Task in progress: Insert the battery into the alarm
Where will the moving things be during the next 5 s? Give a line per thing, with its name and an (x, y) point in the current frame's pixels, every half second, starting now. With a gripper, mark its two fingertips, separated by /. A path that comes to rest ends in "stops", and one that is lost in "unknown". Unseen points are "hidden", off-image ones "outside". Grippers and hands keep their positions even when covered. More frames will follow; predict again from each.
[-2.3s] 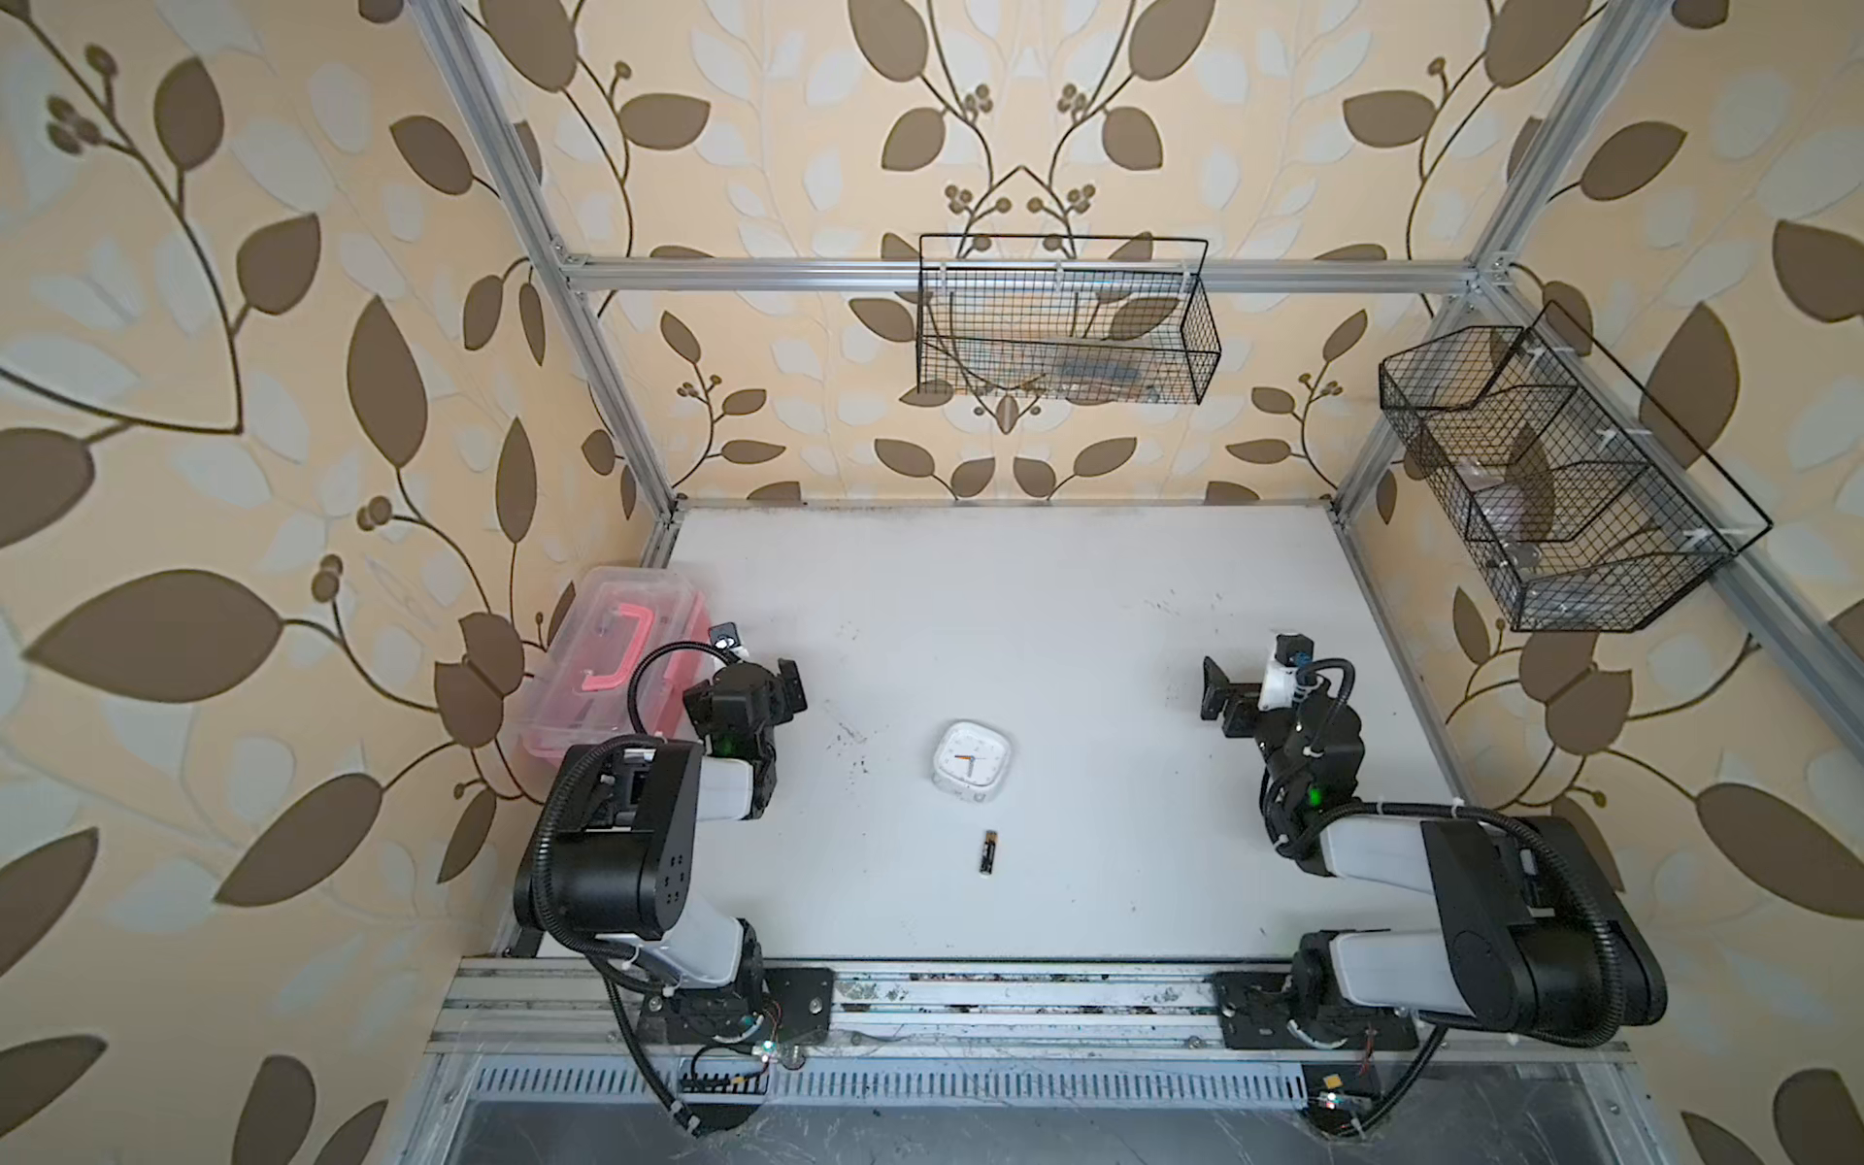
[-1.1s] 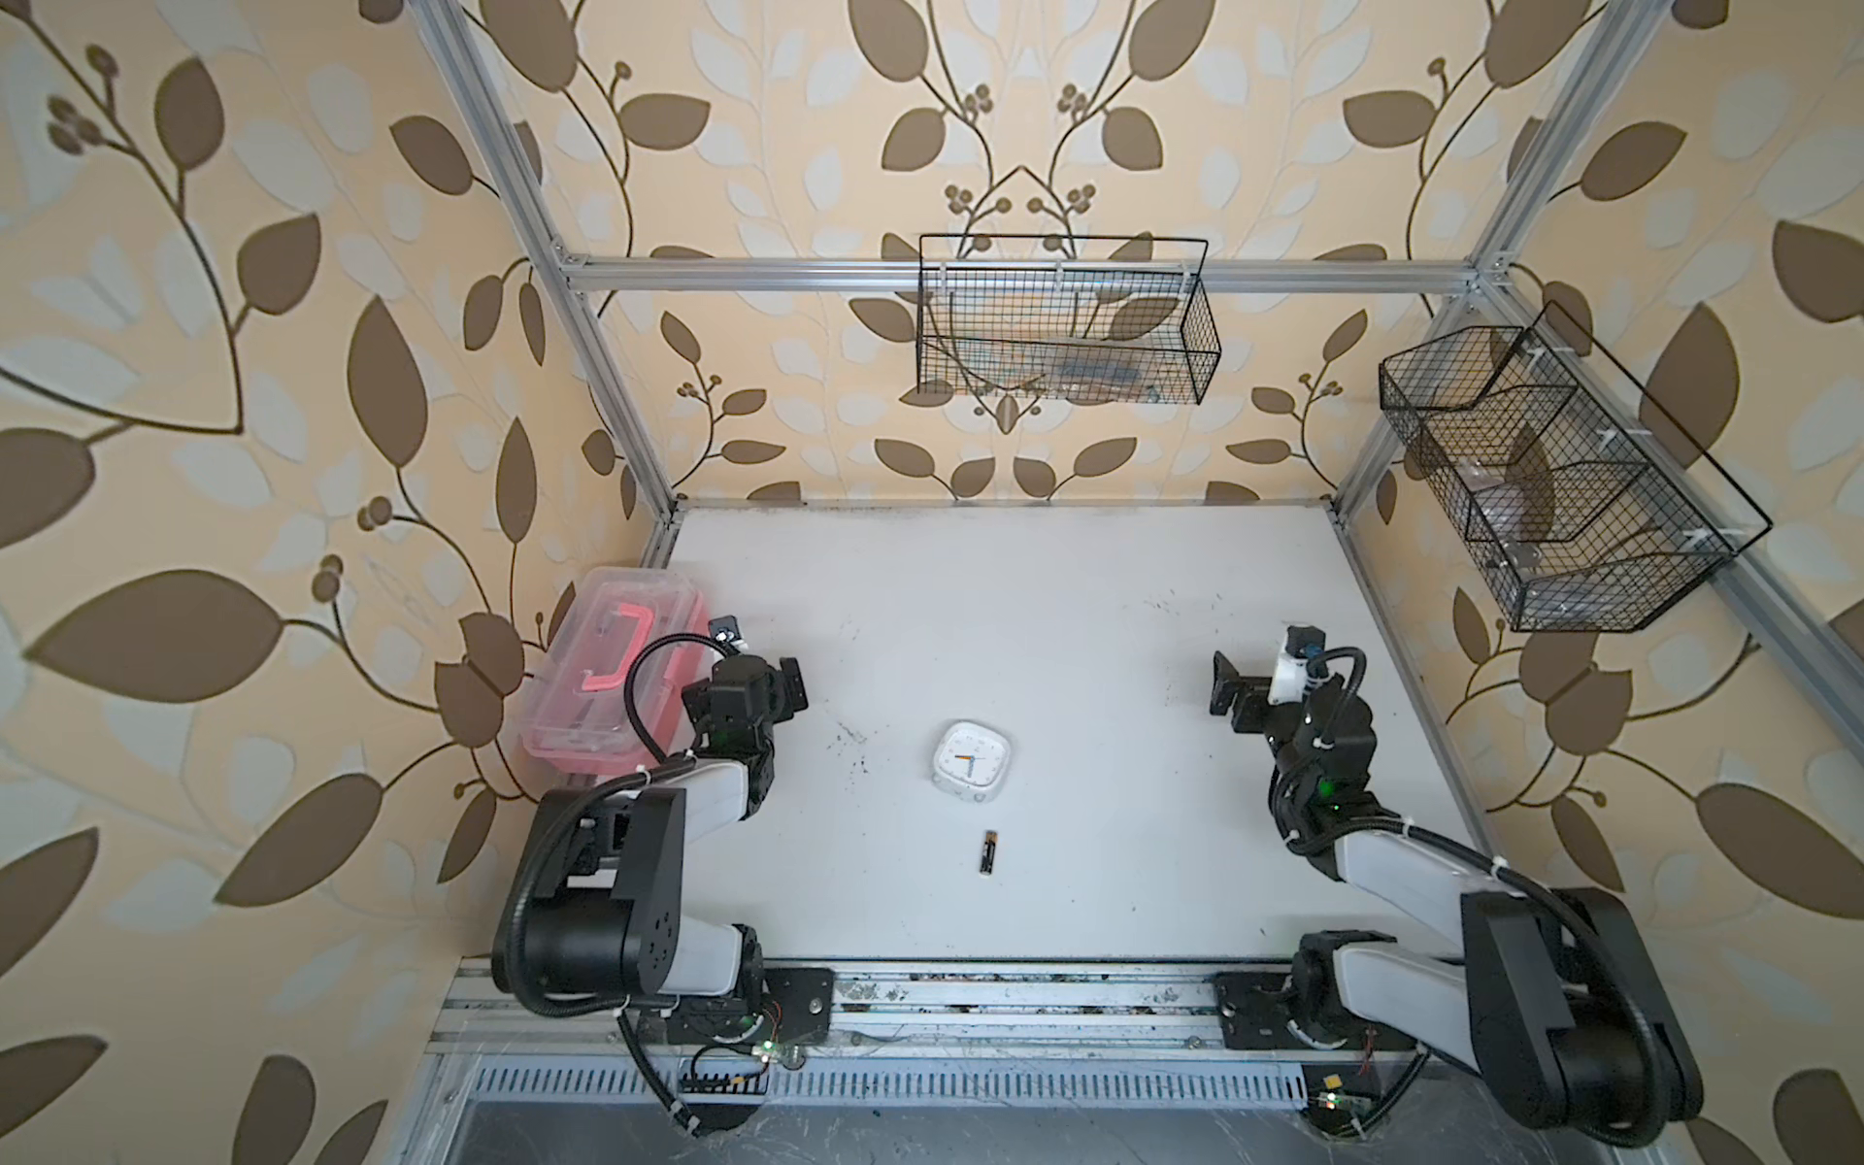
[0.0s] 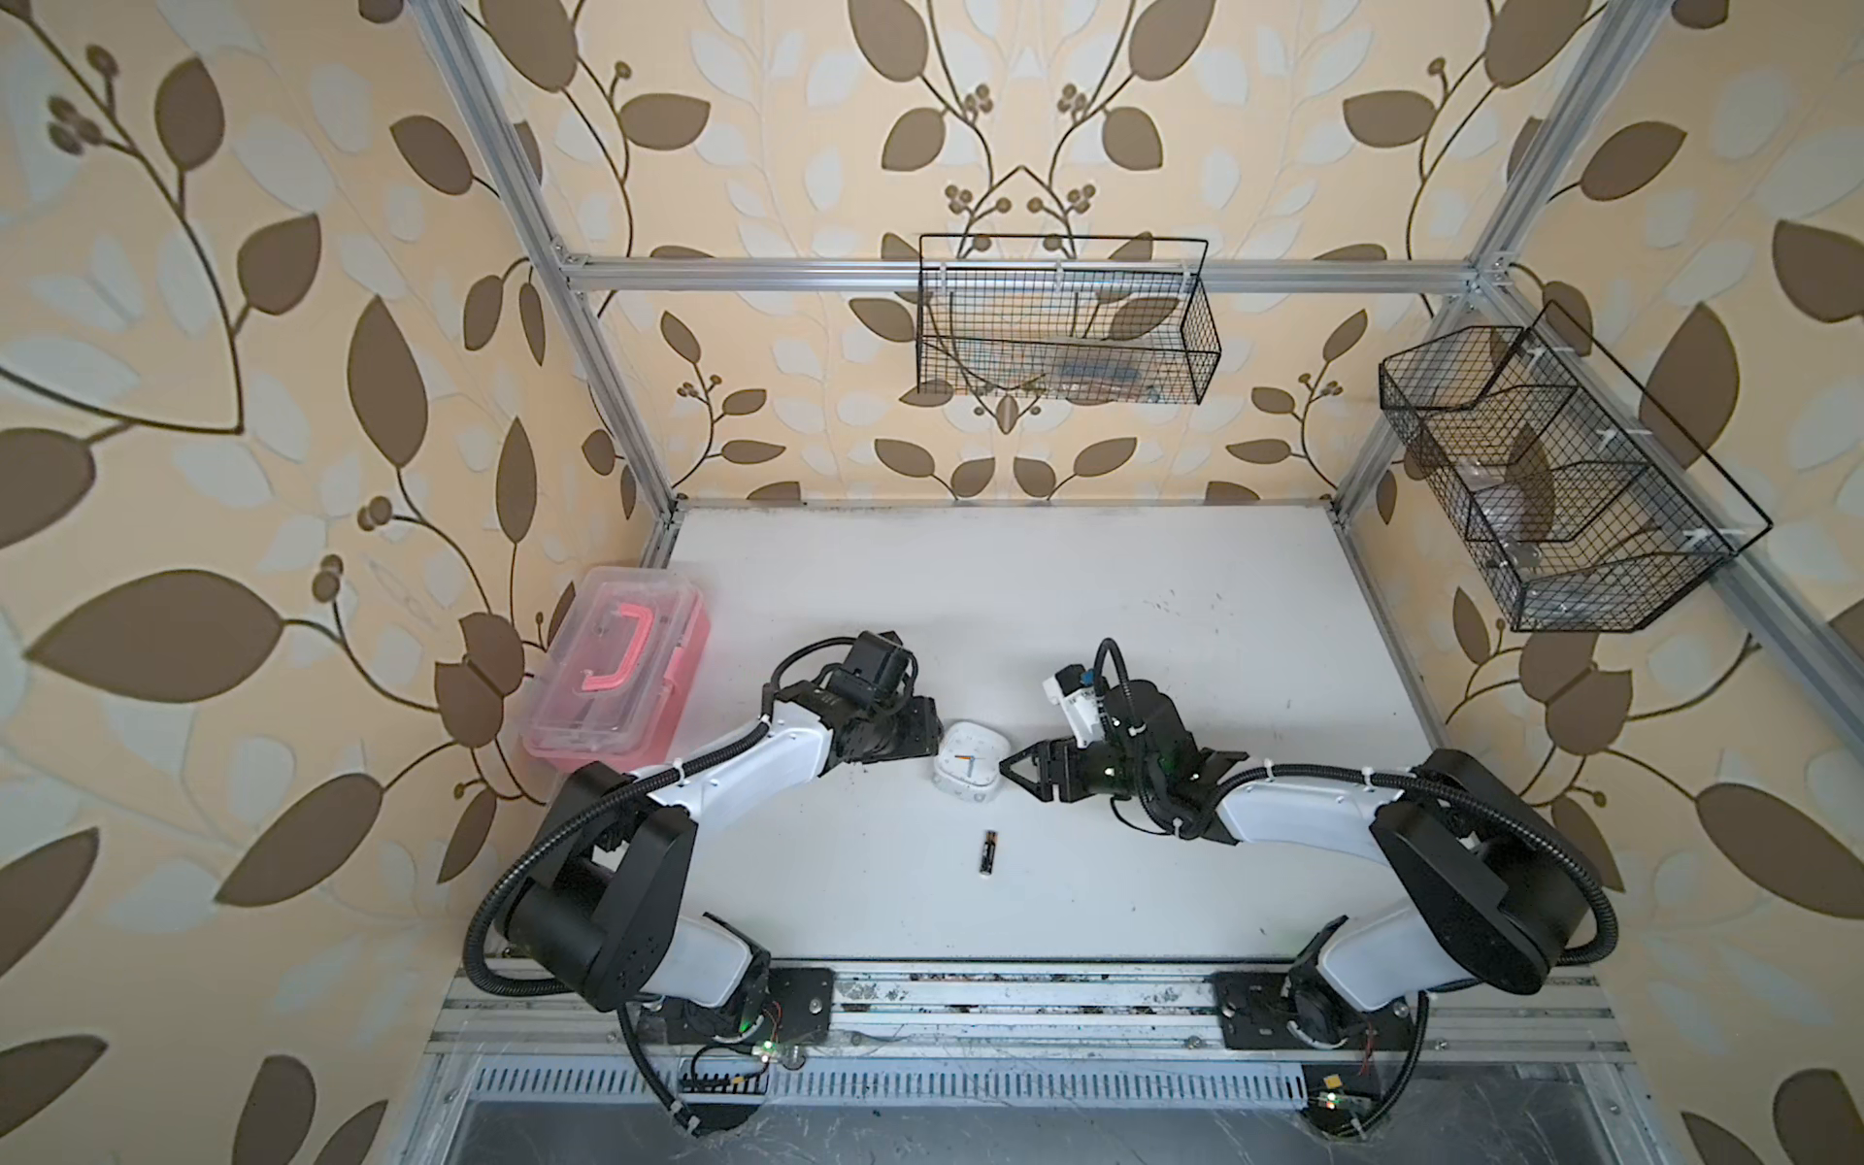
white square alarm clock: (973, 760) (971, 751) (970, 739) (971, 731) (976, 728) (984, 722) (1027, 693) (1050, 675) (1021, 698) (1003, 715) (1006, 719)
robot's left gripper: (902, 737)/(940, 732) (919, 747)/(943, 744) (935, 741)/(942, 739) (944, 737)/(947, 736) (946, 735)/(950, 734) (947, 735)/(954, 733) (947, 711)/(977, 703) (949, 695)/(982, 686) (913, 699)/(945, 686) (908, 701)/(940, 687) (910, 715)/(943, 701)
robot's right gripper: (1002, 768)/(1032, 761) (999, 781)/(1026, 779) (992, 772)/(1022, 773) (986, 746)/(1015, 751) (981, 736)/(1001, 742) (986, 734)/(1002, 739) (1033, 706)/(1051, 708) (1058, 682)/(1082, 667) (1023, 723)/(1038, 701) (1010, 746)/(1027, 709) (1016, 752)/(1046, 702)

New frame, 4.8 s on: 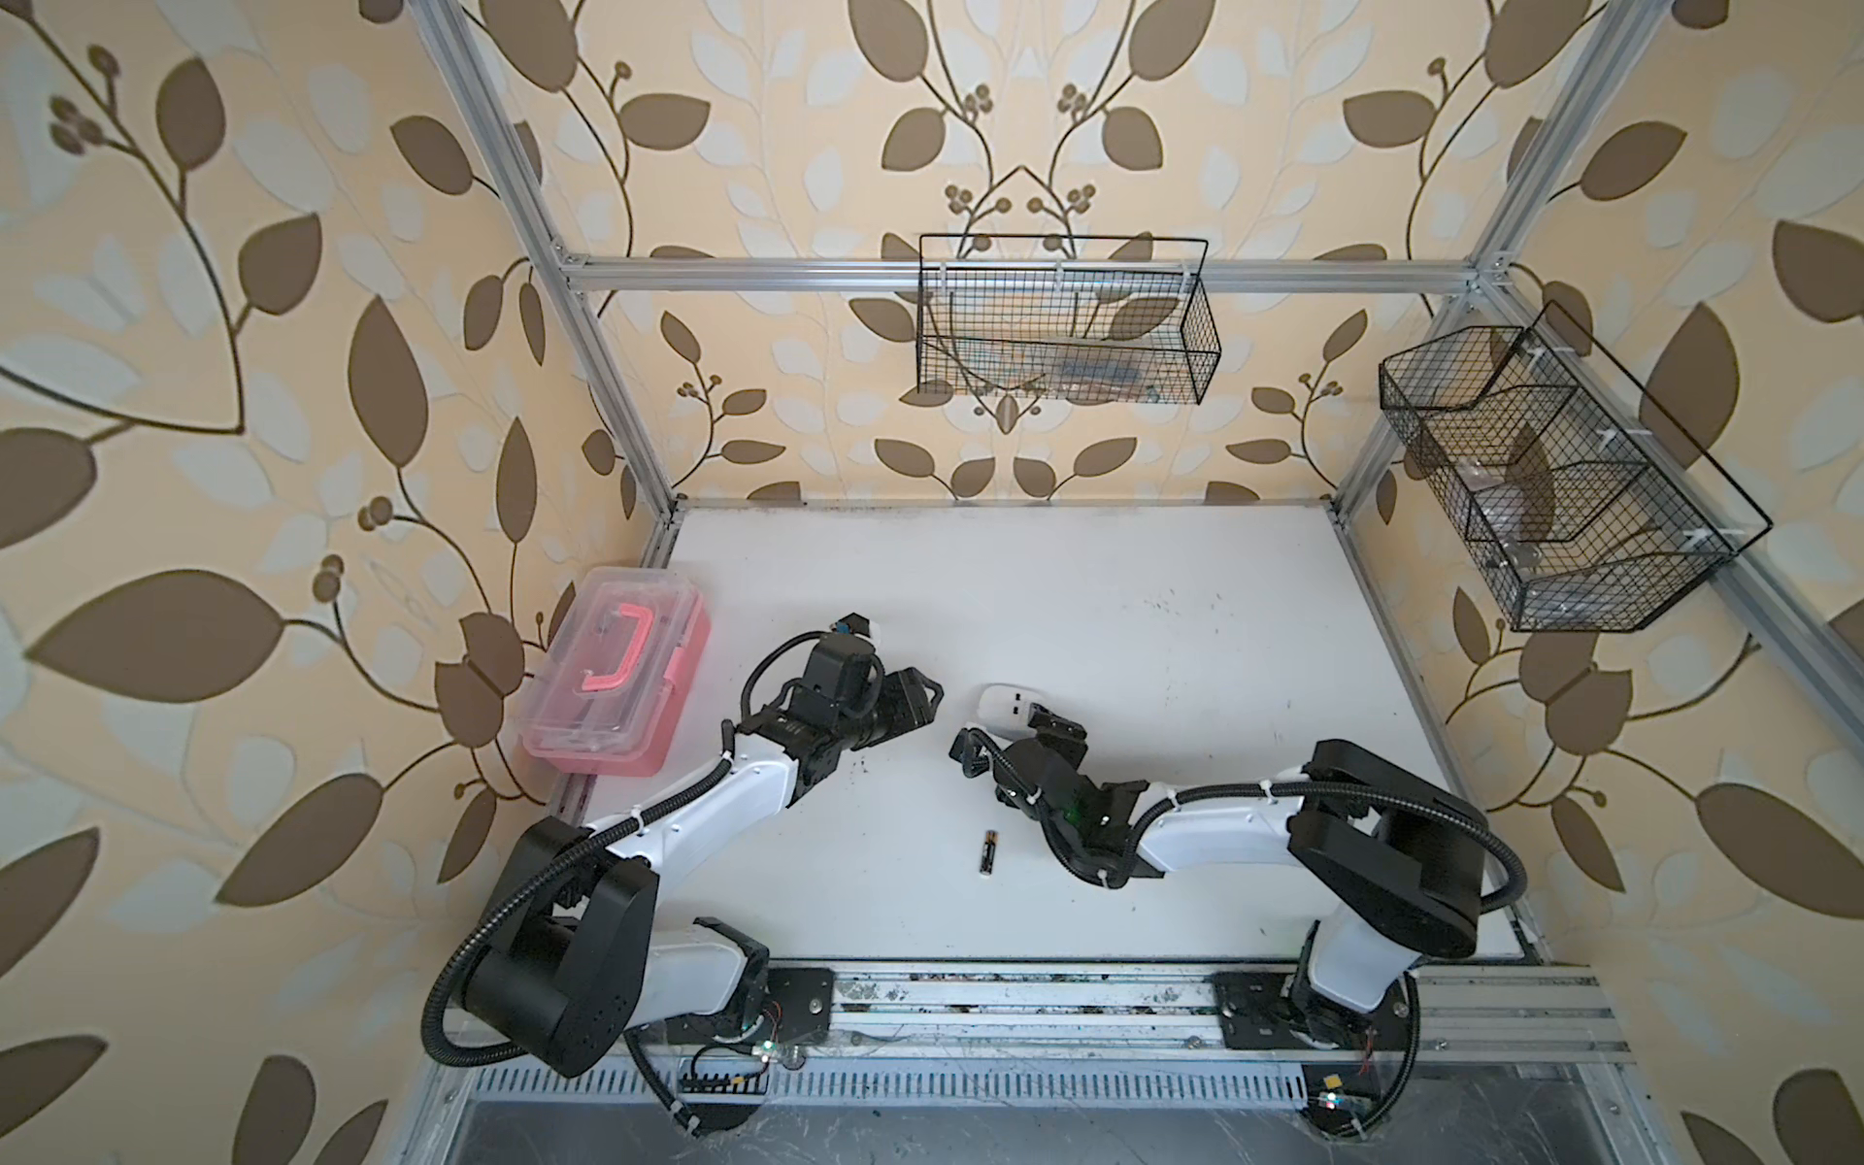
robot's left gripper: (907, 705)/(940, 691) (924, 711)/(958, 697) (960, 698)/(996, 688) (979, 733)/(1014, 721) (982, 723)/(1015, 712) (975, 725)/(1006, 716) (980, 725)/(1006, 716) stops
robot's right gripper: (1012, 754)/(1035, 707) (1038, 746)/(1079, 702) (1056, 738)/(1101, 725) (1049, 724)/(1092, 719) (1055, 697)/(1091, 695) (1026, 718)/(1054, 717) (1029, 710)/(1054, 710) (1033, 713)/(1056, 715) (1036, 708)/(1051, 710) stops

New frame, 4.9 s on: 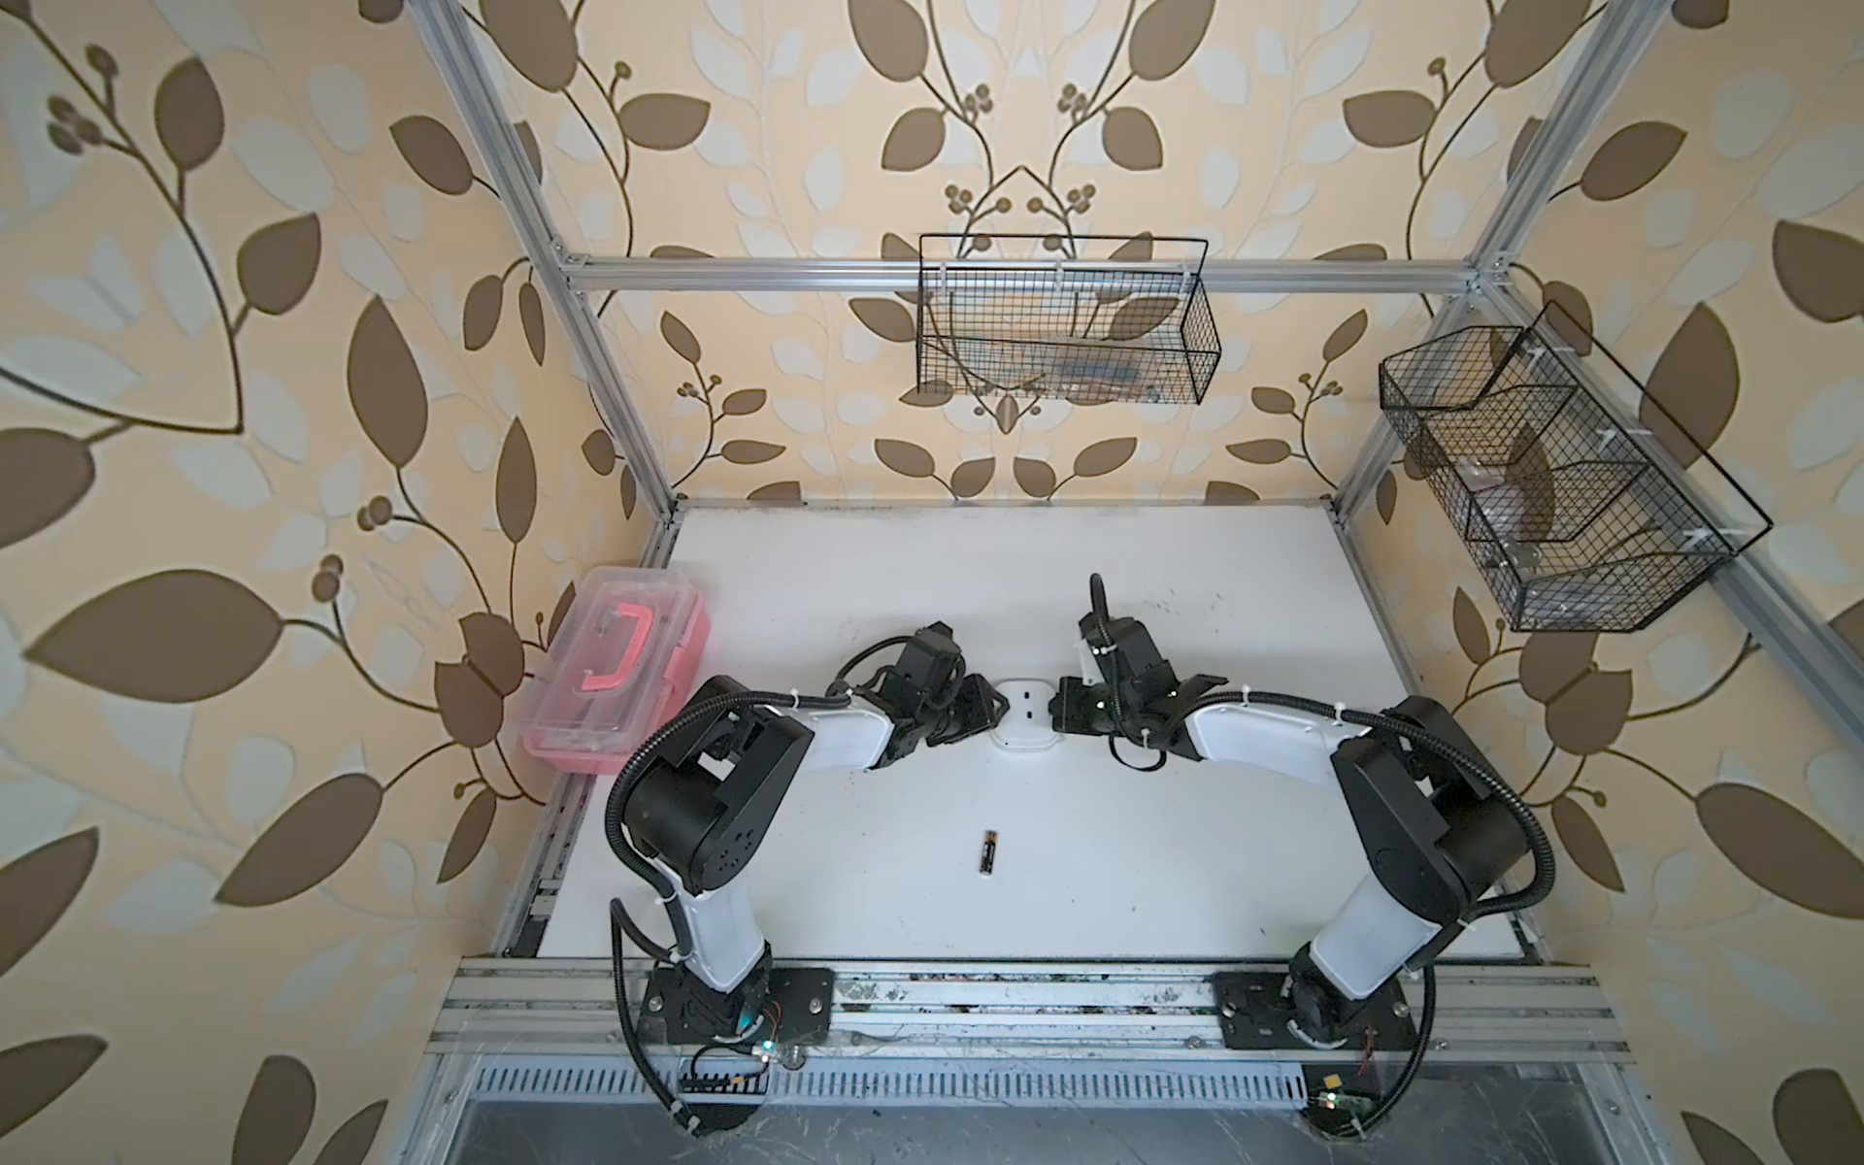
small white battery cover: (1025, 734) (1031, 734) (1034, 734) (1034, 734) (1036, 734) (1038, 733) (1039, 731) (1042, 731) (1051, 726) (1084, 709) hidden
robot's right gripper: (1048, 708)/(1050, 708) (1044, 702)/(1046, 702) (1047, 698)/(1060, 698) (1035, 712)/(1058, 710) (1027, 713)/(1052, 709) (1033, 712)/(1051, 709) (1038, 711)/(1050, 709) (1042, 712)/(1051, 711) (1055, 709)/(1056, 708) (1078, 690)/(1080, 689) (1192, 694)/(1194, 694)

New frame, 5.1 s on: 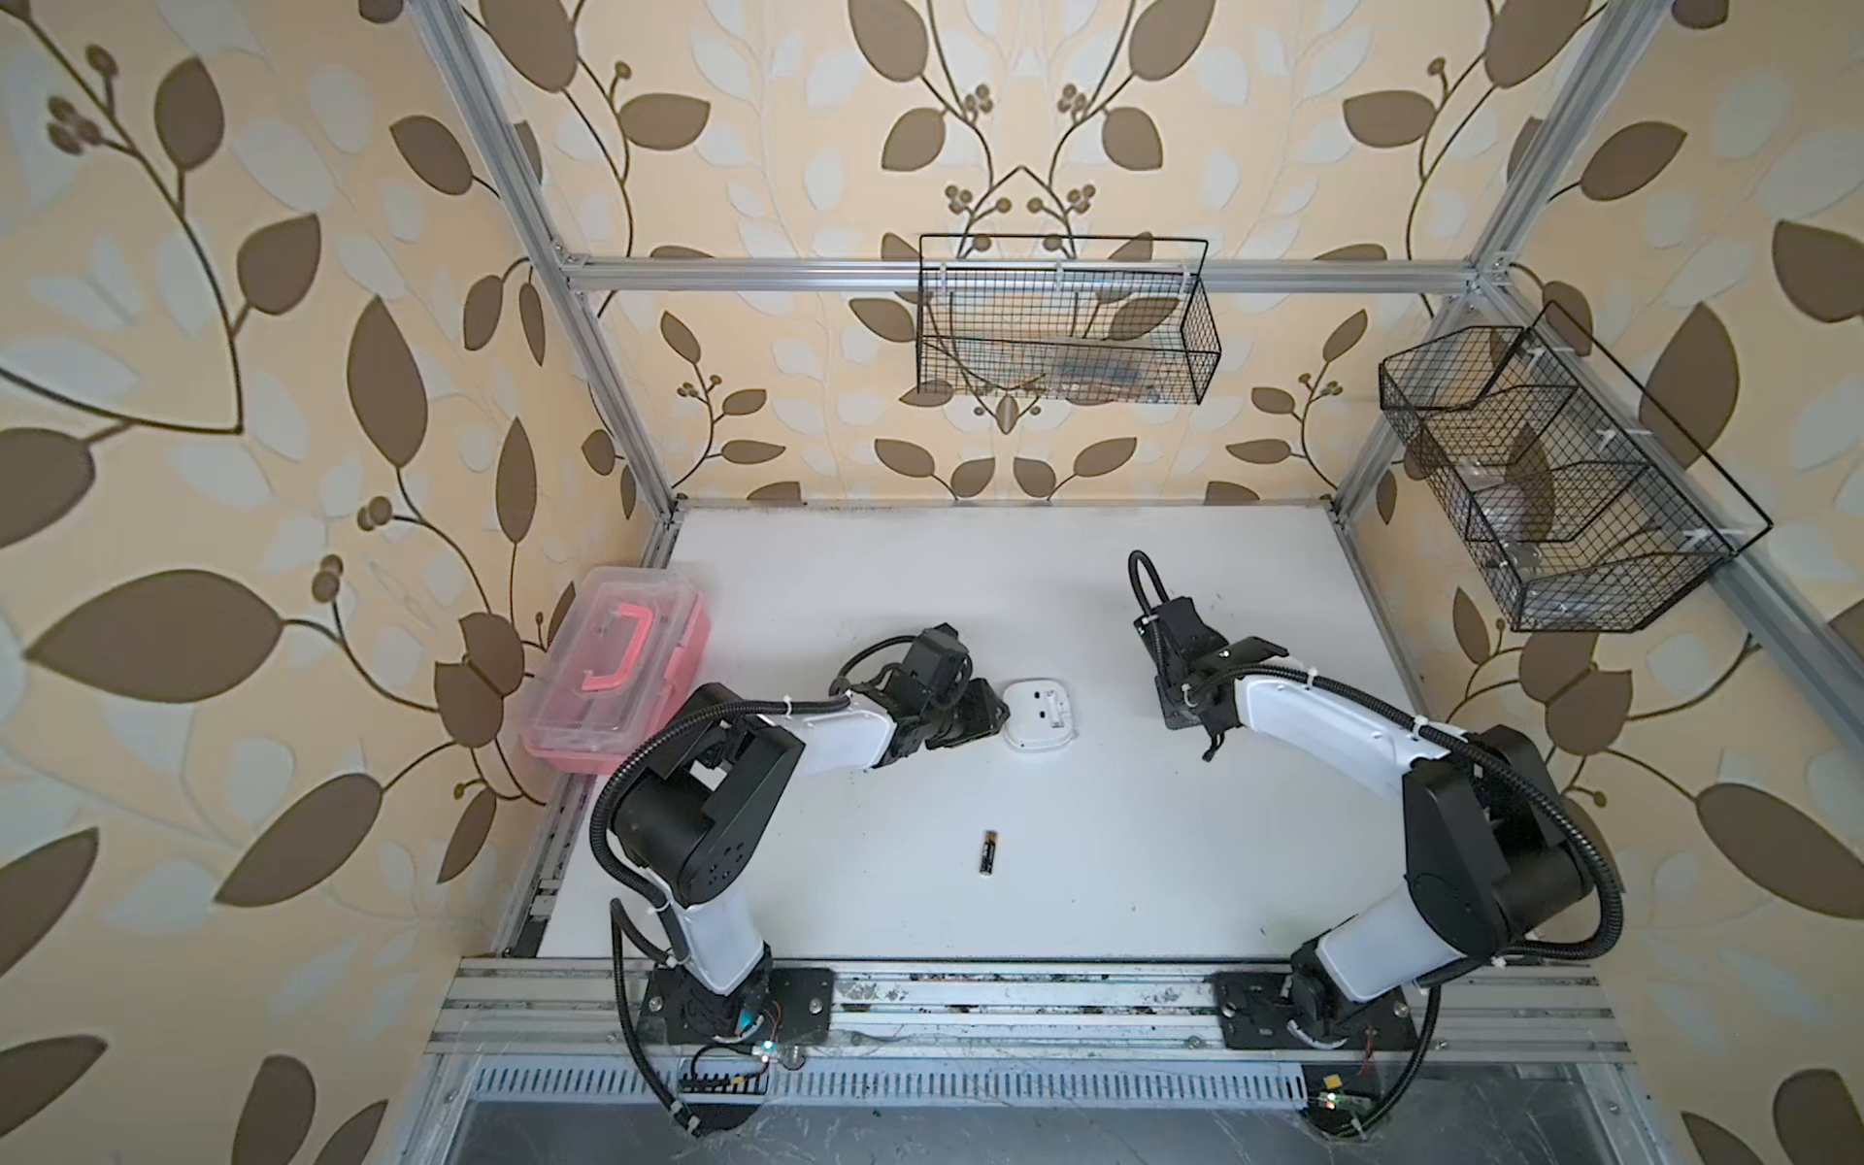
robot's left gripper: (989, 718)/(1008, 712) (977, 708)/(997, 703) (968, 713)/(989, 708) (952, 714)/(974, 708) (920, 731)/(944, 723) (907, 740)/(935, 731) (897, 747)/(926, 739) (892, 751)/(923, 744) (894, 744)/(925, 738) (958, 699)/(996, 703) (979, 695)/(1020, 716)
robot's right gripper: (1205, 696)/(1207, 696) (1210, 710)/(1212, 709) (1174, 717)/(1196, 711) (1099, 710)/(1133, 701) (998, 815)/(1027, 799) (980, 850)/(1013, 833) (980, 848)/(1008, 841) (976, 847)/(994, 843) (988, 812)/(997, 811) (1104, 660)/(1112, 660) (1062, 660)/(1069, 660)

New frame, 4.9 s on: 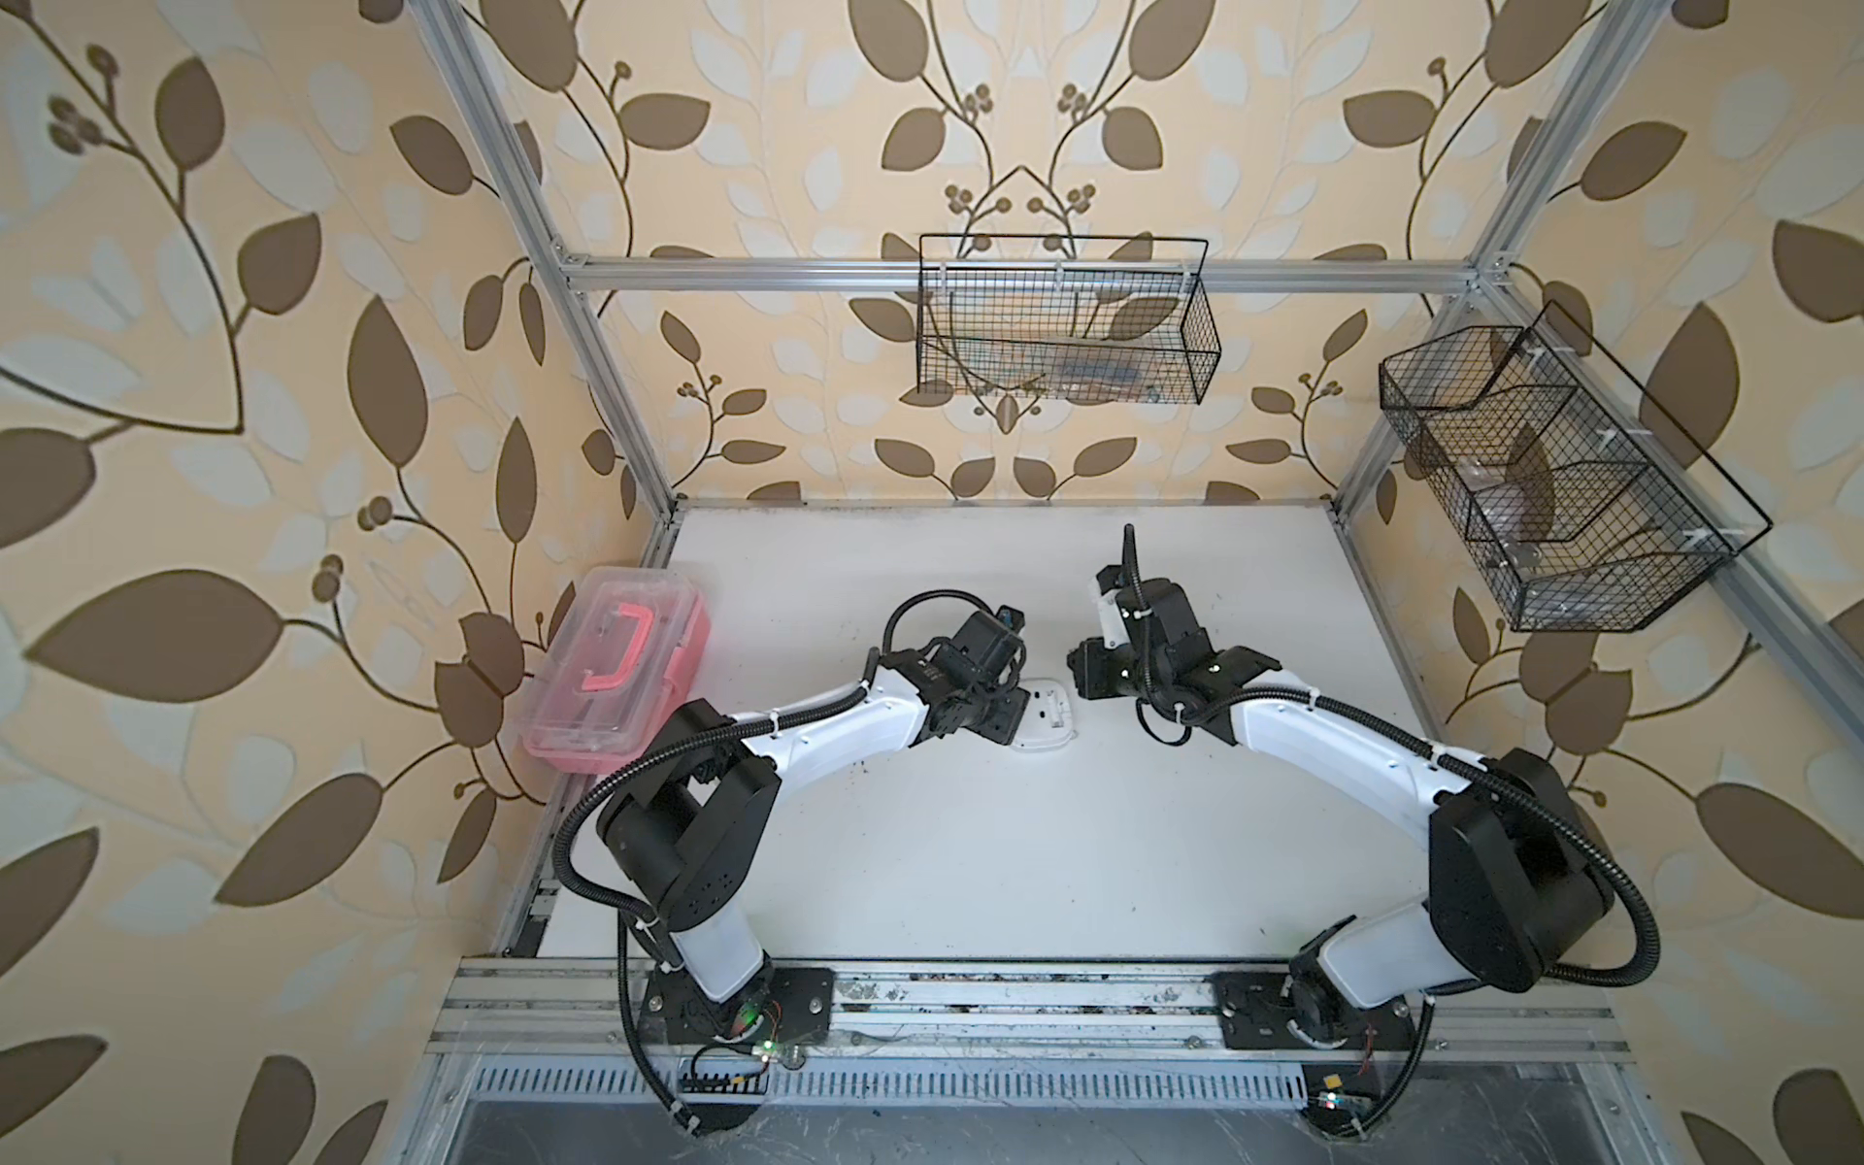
robot's left gripper: (978, 695)/(1018, 714) (976, 710)/(1020, 736) (978, 719)/(1021, 746) (973, 731)/(1019, 756) (975, 737)/(1022, 758) (975, 739)/(1023, 757) (969, 742)/(1018, 757) (981, 748)/(1031, 767) (997, 737)/(1052, 760) (982, 723)/(1036, 746) (966, 703)/(1020, 721)
robot's right gripper: (1070, 660)/(1077, 659) (1045, 678)/(1051, 677) (1045, 676)/(1052, 675) (1047, 692)/(1054, 691) (1049, 698)/(1056, 697) (1040, 705)/(1056, 705) (1031, 701)/(1088, 699) (1037, 667)/(1081, 664) (1049, 678)/(1071, 677) (1073, 678)/(1090, 679) (1094, 708)/(1116, 711)

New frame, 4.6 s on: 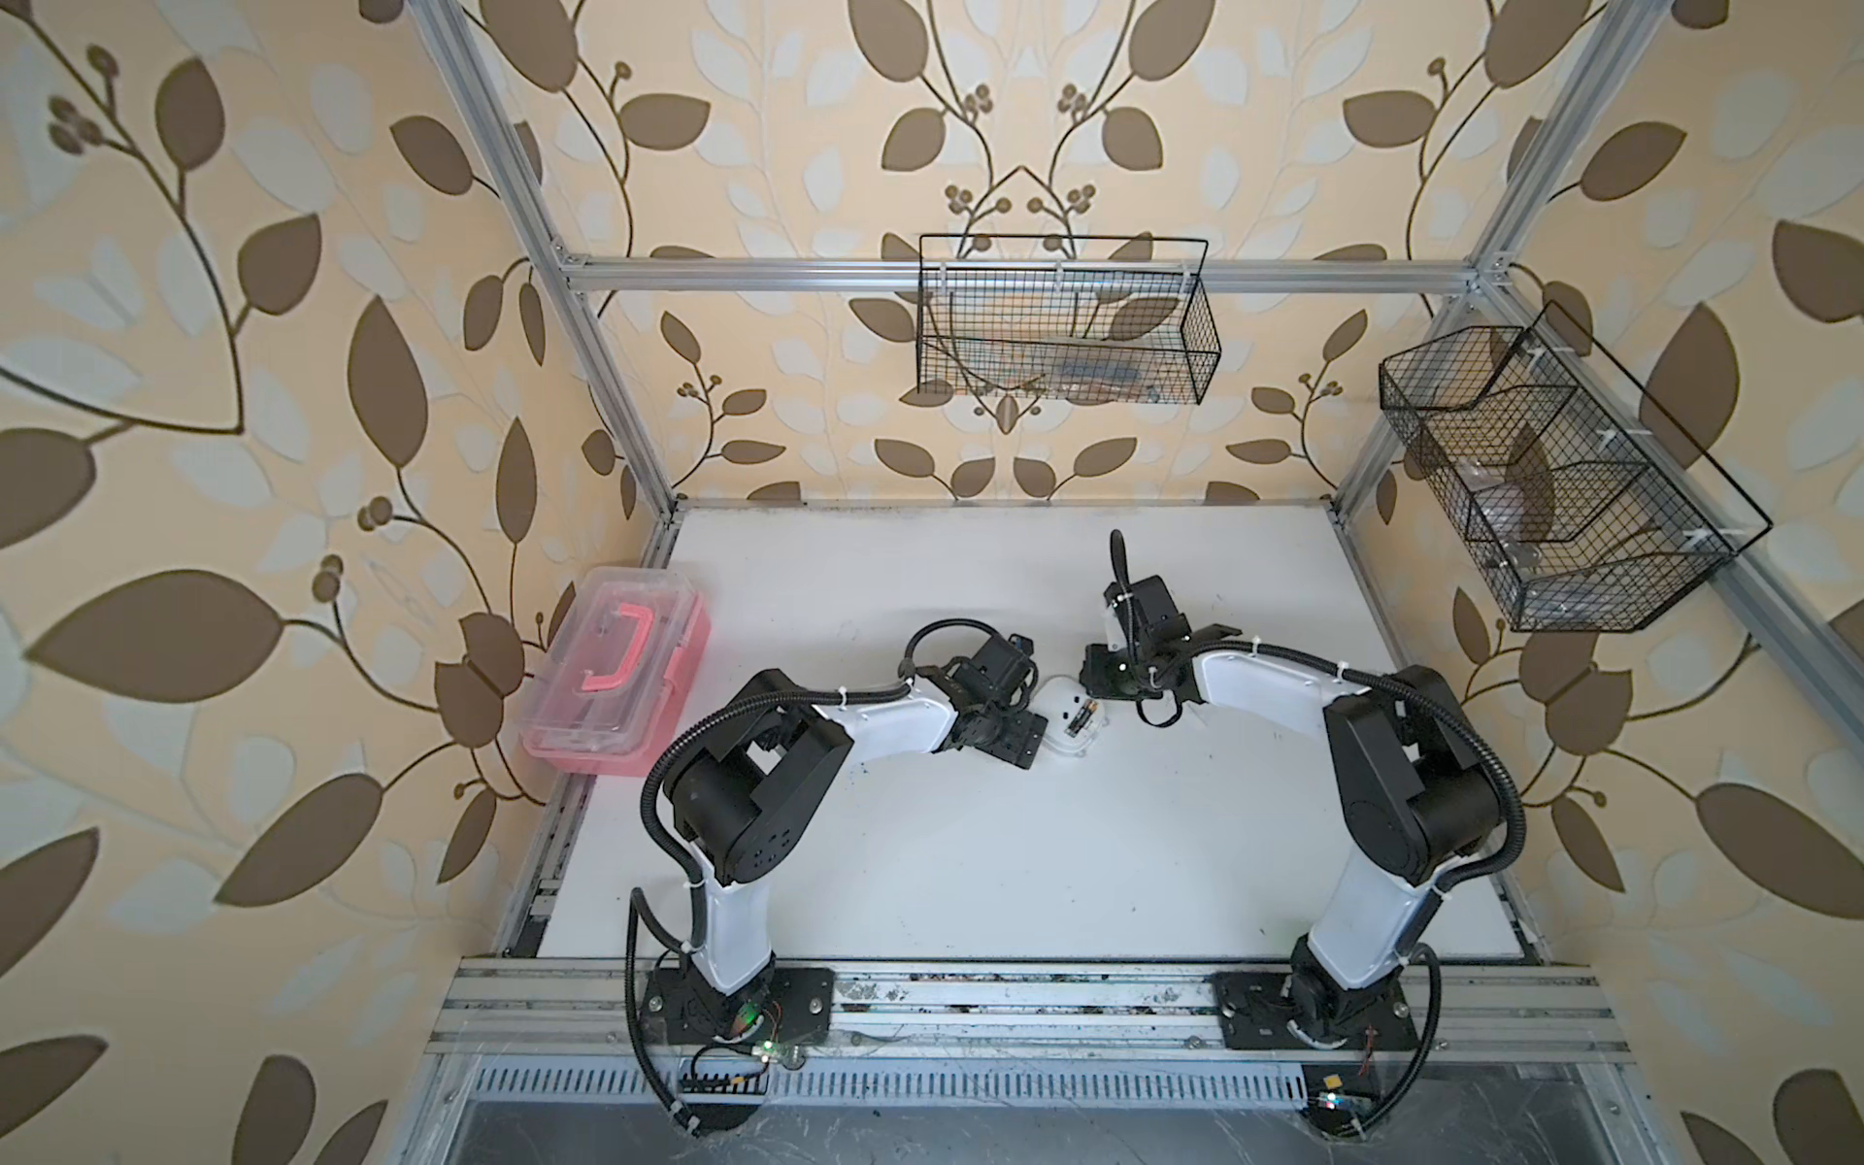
black battery: (1081, 716) (1070, 726) (1063, 731) (1063, 731) (1061, 729) (1057, 727) stops
robot's left gripper: (979, 718)/(1033, 741) (965, 703)/(1019, 719) (967, 706)/(1020, 703) (988, 720)/(1036, 712) (998, 728)/(1038, 722) (1005, 728)/(1039, 723) (1008, 725)/(1039, 720) (1003, 726)/(1042, 720) (982, 679)/(1030, 678) (1000, 660)/(1046, 662) (1010, 694)/(1051, 693)
robot's right gripper: (1080, 679)/(1097, 681) (1093, 710)/(1121, 714) (1077, 703)/(1109, 701) (1075, 722)/(1100, 719) (1070, 729)/(1090, 728) (1069, 726)/(1085, 725) (1067, 724)/(1070, 723) (1057, 716)/(1060, 715) (1051, 707)/(1064, 705) (1065, 732)/(1082, 728) (1067, 754)/(1083, 752)

